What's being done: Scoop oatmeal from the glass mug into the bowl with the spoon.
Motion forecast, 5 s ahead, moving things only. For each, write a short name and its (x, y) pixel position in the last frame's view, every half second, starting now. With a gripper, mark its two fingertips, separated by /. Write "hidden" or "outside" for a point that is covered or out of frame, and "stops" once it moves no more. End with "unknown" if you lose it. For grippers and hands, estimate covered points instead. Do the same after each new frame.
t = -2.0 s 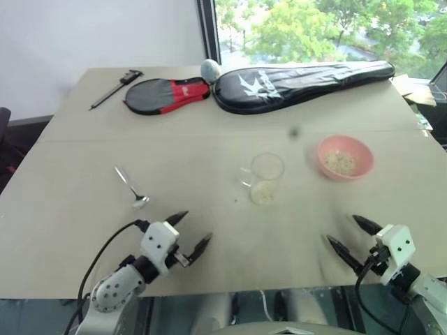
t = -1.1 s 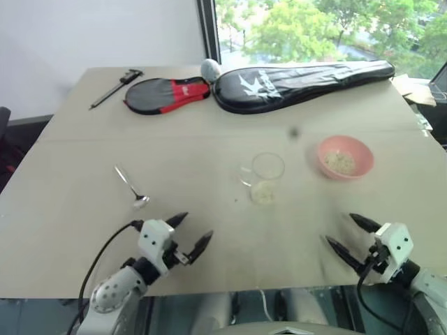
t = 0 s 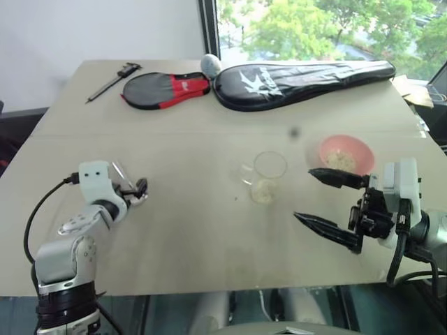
metal spoon: (132, 189) (124, 185) (161, 137) (215, 112) (239, 116) (249, 113) (273, 97) (298, 85) (318, 88) (337, 90) (328, 100)
glass mug: (265, 179) (265, 179) (265, 179) (265, 179) (265, 179) (265, 179) (265, 179) (264, 179) (259, 180) (254, 182) (256, 173)
left gripper: (108, 182)/(145, 179) (123, 184)/(127, 184) (158, 136)/(163, 137) (211, 112)/(215, 114) (237, 115)/(240, 119) (228, 119)/(234, 125) (205, 121)/(220, 133) (195, 136)/(213, 150) (215, 145)/(226, 155) (234, 153)/(239, 159) (244, 148)/(247, 152)
right gripper: (293, 213)/(308, 171) (293, 211)/(309, 170) (289, 156)/(312, 127) (267, 108)/(293, 94) (246, 94)/(263, 89) (262, 91)/(266, 88) (293, 75)/(297, 72) (326, 62)/(330, 60) (346, 67)/(350, 64) (366, 71)/(371, 68) (352, 77)/(356, 74)

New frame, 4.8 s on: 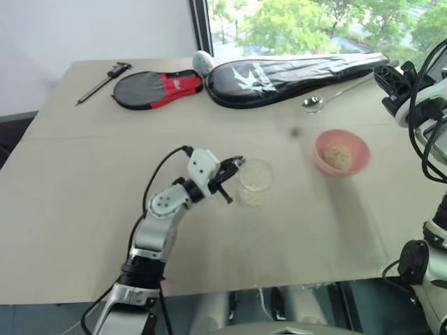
metal spoon: (345, 91) (303, 113) (291, 127) (287, 138) (296, 136) (314, 127) (332, 117) (349, 108) (350, 107) (353, 106) (372, 107)
glass mug: (253, 182) (260, 158) (263, 155) (265, 157) (271, 155) (280, 149) (289, 144) (292, 139) (293, 138) (292, 137) (286, 139)
left gripper: (242, 156)/(245, 161) (247, 135)/(249, 139) (251, 131)/(253, 136) (255, 132)/(257, 137) (260, 131)/(262, 135) (268, 125)/(270, 130) (276, 120)/(278, 125) (275, 116)/(278, 121) (275, 115)/(277, 120) (275, 114)/(277, 119) (269, 116)/(272, 121)
right gripper: (374, 71)/(378, 68) (319, 87)/(323, 83) (305, 101)/(309, 98) (301, 115)/(305, 112) (315, 113)/(319, 110) (339, 105)/(342, 102) (363, 98)/(365, 94) (381, 95)/(384, 90) (381, 99)/(384, 93) (386, 98)/(389, 93) (411, 103)/(414, 98)

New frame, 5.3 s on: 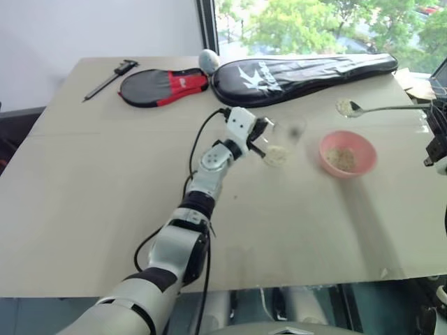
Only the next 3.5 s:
metal spoon: (386, 108) (386, 131) (369, 134) (339, 105) (303, 113) (283, 138) (275, 150) (275, 150)
glass mug: (282, 140) (264, 132) (255, 136) (257, 145) (264, 150) (266, 151) stops
left gripper: (265, 118)/(267, 123) (247, 115)/(250, 120) (235, 119)/(239, 123) (236, 127)/(240, 131) (244, 132)/(248, 135) (244, 130)/(253, 137) (237, 133)/(252, 145) (217, 161)/(237, 177)
right gripper: (428, 107)/(432, 102) (418, 123)/(421, 118) (382, 118)/(387, 114) (356, 83)/(360, 79) (323, 88)/(327, 85) (302, 100)/(310, 98) (305, 105)/(319, 104) (336, 161)/(355, 157)

